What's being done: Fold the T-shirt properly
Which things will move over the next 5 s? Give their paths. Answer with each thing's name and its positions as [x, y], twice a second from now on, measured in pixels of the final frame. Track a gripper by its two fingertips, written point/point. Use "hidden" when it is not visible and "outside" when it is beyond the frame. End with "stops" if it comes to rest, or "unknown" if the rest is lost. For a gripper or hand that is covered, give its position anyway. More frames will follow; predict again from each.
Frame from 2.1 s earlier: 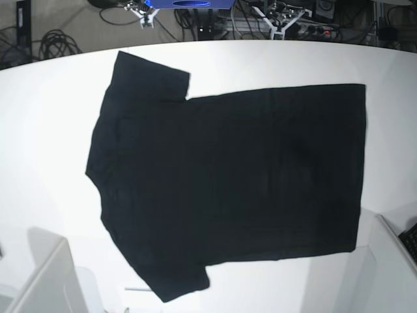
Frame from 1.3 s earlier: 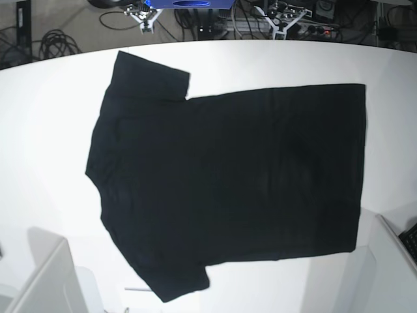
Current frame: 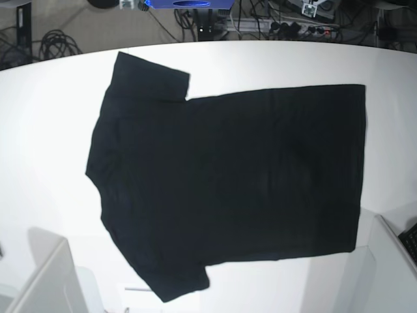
robot's left gripper: [305, 3]/[305, 3] [340, 25]/[340, 25] [361, 60]/[361, 60] [372, 83]/[372, 83] [376, 91]/[366, 94] [395, 88]/[374, 91] [394, 84]/[375, 88] [380, 84]/[363, 88] [376, 86]/[362, 93] [362, 98]/[348, 105] [357, 103]/[351, 106]
robot's right gripper: outside [98, 12]/[98, 12] [74, 57]/[74, 57] [84, 90]/[84, 90] [95, 99]/[87, 87] [100, 94]/[92, 83] [123, 90]/[114, 82] [123, 84]/[119, 81] [122, 80]/[122, 80] stops

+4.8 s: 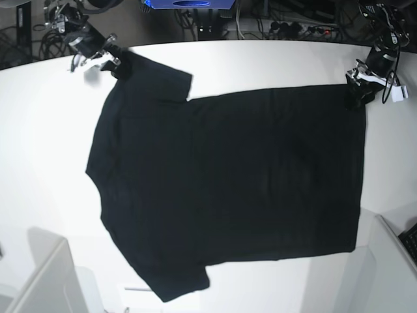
black T-shirt: [222, 175] [222, 175] [222, 162] [226, 155] [227, 159] [229, 168] [231, 177] [232, 182] [234, 185] [234, 187] [235, 189]
robot's left gripper: [362, 102]/[348, 108] [353, 102]/[353, 102] [356, 87]/[355, 88] [359, 81]/[359, 81] [356, 95]/[356, 96] [361, 118]/[360, 118] [363, 127]/[363, 127] [364, 130]/[364, 130] [376, 143]/[375, 144] [378, 148]/[377, 149] [379, 156]/[378, 157]
robot's right gripper: [122, 80]/[122, 80] [122, 82]/[122, 82] [124, 63]/[124, 63] [128, 70]/[128, 70] [128, 104]/[128, 104] [128, 139]/[128, 139] [127, 154]/[127, 154] [129, 177]/[129, 176] [144, 181]/[143, 181] [142, 190]/[142, 190] [145, 194]/[145, 194]

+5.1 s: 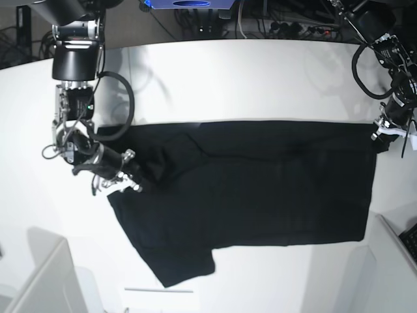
black T-shirt: [235, 189] [235, 189] [236, 189] [236, 189] [236, 189] [236, 189] [239, 189] [244, 190] [250, 182] [241, 150] [241, 130]
robot's left gripper: [378, 154]/[377, 154] [383, 159]/[379, 162] [397, 163]/[380, 176] [416, 108]/[402, 124] [397, 109]/[386, 126] [381, 131]/[369, 147] [372, 139]/[369, 143] [374, 147]/[373, 148] [398, 147]/[397, 148] [389, 103]/[388, 103] [384, 74]/[384, 75]
robot's right gripper: [148, 194]/[148, 194] [152, 194]/[151, 194] [121, 195]/[116, 187] [100, 140]/[94, 125] [103, 129]/[97, 111] [106, 141]/[100, 124] [116, 147]/[109, 133] [112, 138]/[111, 136] [109, 144]/[109, 143] [105, 101]/[105, 100] [106, 75]/[105, 74]

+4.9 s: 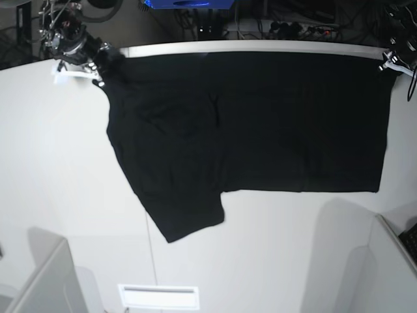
robot's left gripper: [385, 79]/[384, 79] [385, 72]/[384, 72] [391, 70]/[383, 75] outside/[405, 98] [412, 141]/[394, 145] [411, 149]/[393, 153] [411, 147]/[393, 151] [407, 147]/[391, 152] [395, 165]/[372, 172] [396, 180]/[376, 191] [384, 180]/[363, 189]
robot's right gripper: [105, 79]/[105, 77] [103, 79]/[103, 78] [104, 81]/[100, 70] [78, 111]/[71, 100] [98, 191]/[84, 178] [129, 209]/[115, 201] [151, 207]/[135, 202] [158, 205]/[145, 202] [150, 200]/[150, 200] stops

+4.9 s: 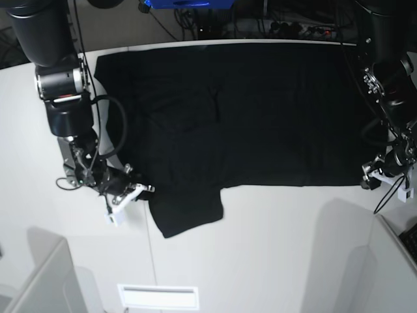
black T-shirt: [242, 125] [240, 125] [239, 125] [238, 123] [237, 117] [237, 111] [240, 105] [243, 97] [243, 92] [242, 87] [242, 86]
robot's left gripper: [384, 180]/[363, 189] [370, 180]/[369, 181] [372, 183]/[371, 183] [375, 185]/[374, 186] [378, 168]/[377, 169] [387, 168]/[386, 168] [391, 161]/[390, 162] [391, 153]/[390, 153] [390, 143]/[389, 144] [386, 119]/[385, 119] [382, 112]/[381, 112]
robot's right gripper: [149, 199]/[148, 199] [145, 197]/[144, 197] [144, 197]/[143, 197] [135, 199]/[135, 199] [121, 190]/[121, 190] [112, 175]/[111, 175] [110, 159]/[109, 159] [106, 142]/[105, 142] [110, 119]/[109, 119] [111, 99]/[110, 99] [111, 95]/[111, 95]

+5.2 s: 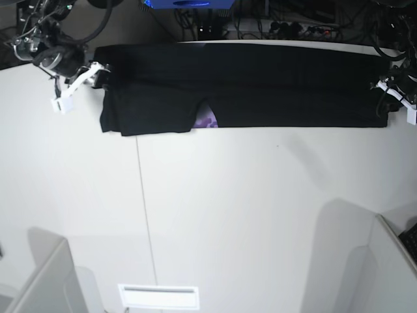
black T-shirt: [242, 87] [242, 87] [242, 87] [244, 102] [242, 129] [240, 129] [240, 129] [240, 129] [240, 129] [245, 129] [252, 130]
robot's left gripper: [387, 112]/[378, 112] [396, 118]/[387, 118] [374, 103]/[374, 103] [373, 114]/[373, 114] [365, 144]/[365, 144] [395, 149]/[395, 149] [402, 115]/[387, 120] [394, 135]/[373, 146] [381, 144]/[362, 153] [372, 143]/[371, 144] [385, 151]/[382, 151]
robot's right gripper: [115, 94]/[105, 92] [119, 109]/[119, 109] [131, 95]/[131, 95] [133, 110]/[133, 110] [131, 140]/[131, 140] [129, 153]/[129, 153] [129, 150]/[129, 150] [130, 141]/[130, 141] [130, 140]/[130, 140] [130, 132]/[130, 132] [123, 137]/[123, 137]

